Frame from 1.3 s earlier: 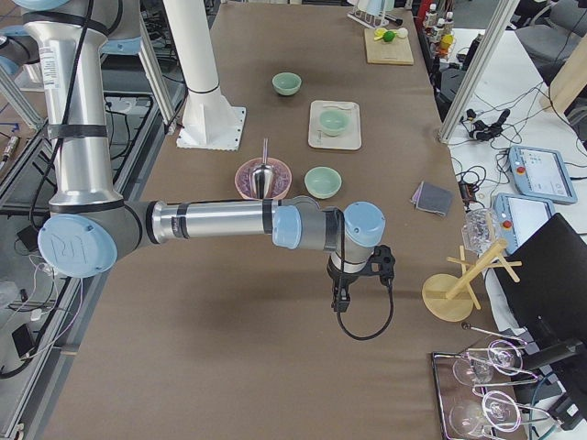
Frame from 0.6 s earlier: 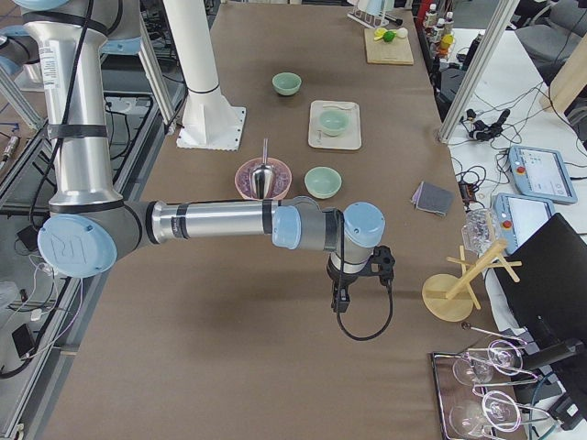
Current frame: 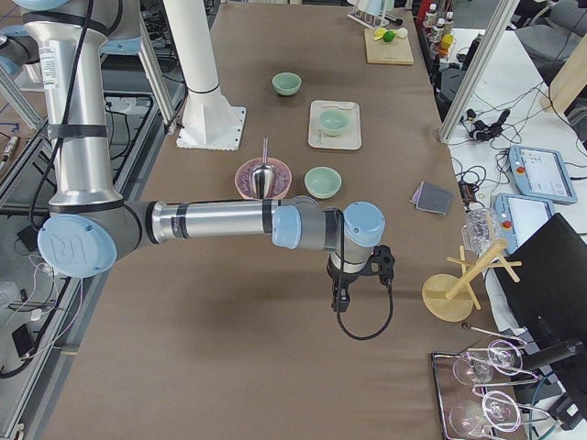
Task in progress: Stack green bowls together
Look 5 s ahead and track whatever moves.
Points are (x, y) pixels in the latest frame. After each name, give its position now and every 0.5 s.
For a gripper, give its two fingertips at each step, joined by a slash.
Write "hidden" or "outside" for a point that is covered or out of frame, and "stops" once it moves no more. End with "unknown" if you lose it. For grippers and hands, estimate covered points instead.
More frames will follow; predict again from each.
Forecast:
robot's left gripper: outside outside outside (342, 17)/(345, 25) (343, 39)/(344, 44) (335, 52)/(332, 59) (323, 51)/(321, 58) (305, 62)/(304, 70) (296, 68)/(295, 76) (292, 73)/(291, 77) (292, 68)/(292, 68)
robot's right gripper: (334, 273)/(336, 305) (335, 272)/(336, 304) (337, 269)/(338, 301) (337, 267)/(338, 299) (336, 266)/(338, 297) (336, 261)/(339, 291) (336, 251)/(340, 281) (335, 226)/(338, 252) (342, 192)/(345, 215) (341, 176)/(343, 197) (339, 174)/(341, 194)

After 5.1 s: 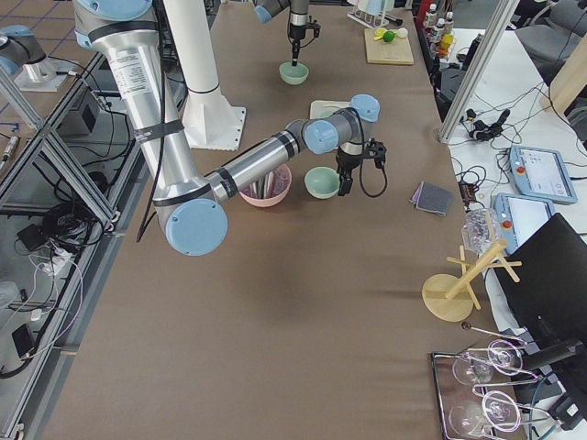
green bowl: (293, 73) (303, 74) (312, 75) (318, 76) (320, 77) (322, 78) (325, 83) (330, 89) (330, 95) (327, 100) (329, 104)
green bowl: (323, 182) (323, 182) (323, 182) (323, 182) (324, 180) (325, 179) (330, 171) (338, 158) (343, 152) stops
robot's left gripper: (294, 64)/(294, 64) (303, 62)/(303, 62) (312, 64)/(312, 65) (317, 67)/(318, 67) (319, 68)/(319, 68) (319, 68)/(319, 68) (320, 69)/(320, 69) (327, 77)/(327, 77) (325, 85)/(326, 85) (322, 90)/(322, 90) (324, 93)/(324, 93)
robot's right gripper: (339, 174)/(340, 195) (338, 175)/(341, 195) (329, 175)/(335, 193) (325, 183)/(330, 199) (324, 187)/(327, 197) (325, 193)/(326, 194) (332, 179)/(333, 180) (339, 167)/(339, 168) (345, 164)/(345, 164) stops

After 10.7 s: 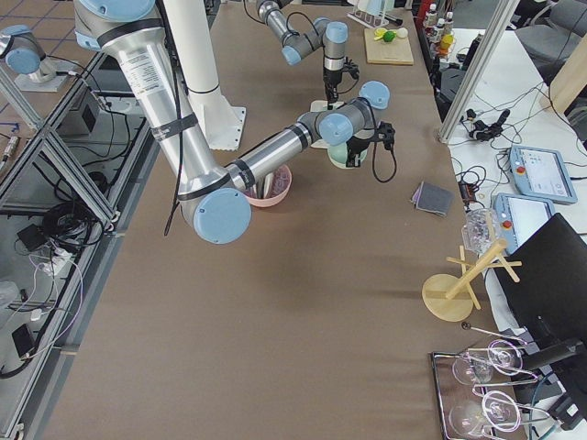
green bowl: (347, 152) (347, 152) (347, 152) (347, 152) (347, 152) (347, 151) (348, 143) (348, 124) (346, 109) (341, 107) (340, 108)
robot's left gripper: (329, 107)/(329, 107) (330, 108)/(330, 108) (330, 108)/(330, 109) (330, 109)/(330, 110) (330, 109)/(330, 110) (329, 105)/(332, 112) (329, 94)/(333, 103) (333, 73)/(335, 82) (338, 45)/(339, 53) stops
robot's right gripper: (348, 165)/(348, 166) (348, 165)/(348, 166) (348, 165)/(348, 166) (348, 165)/(348, 166) (348, 165)/(348, 166) (348, 165)/(348, 166) (350, 157)/(350, 158) (353, 133)/(353, 134) (343, 120)/(343, 121) (339, 118)/(339, 118) (337, 117)/(337, 118)

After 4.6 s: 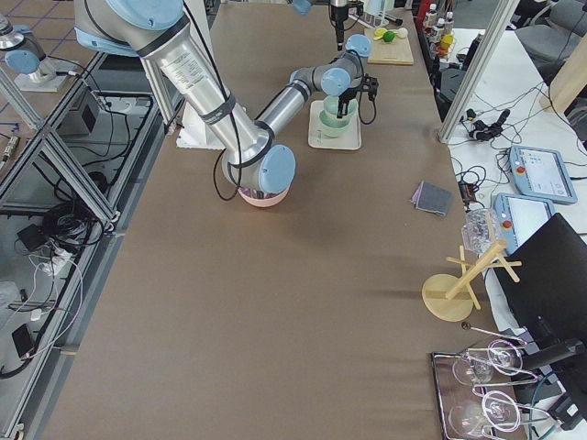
green bowl: (340, 106) (339, 108) (339, 110) (338, 111) (336, 113) stops

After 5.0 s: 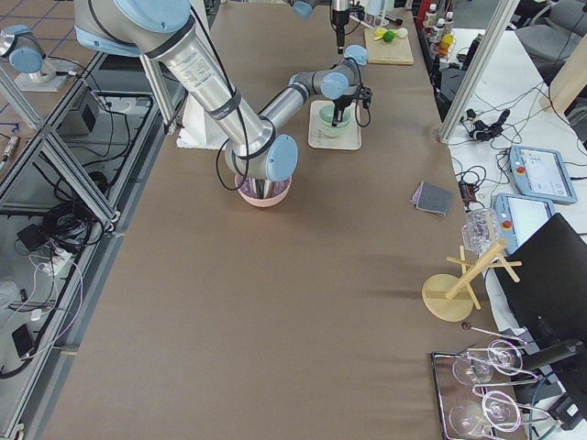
robot's left gripper: (338, 43)/(339, 51) (338, 43)/(339, 51) (338, 43)/(339, 51) (338, 44)/(339, 52) (339, 41)/(340, 49) (344, 29)/(344, 37) (352, 7)/(351, 17) outside outside outside outside
robot's right gripper: (333, 125)/(333, 126) (333, 127)/(333, 128) (333, 127)/(333, 128) (334, 121)/(333, 128) (340, 104)/(340, 120) (341, 108)/(344, 126) (357, 151)/(366, 171) (358, 213)/(369, 238) (337, 270)/(343, 301) (330, 279)/(334, 310) (332, 277)/(336, 309)

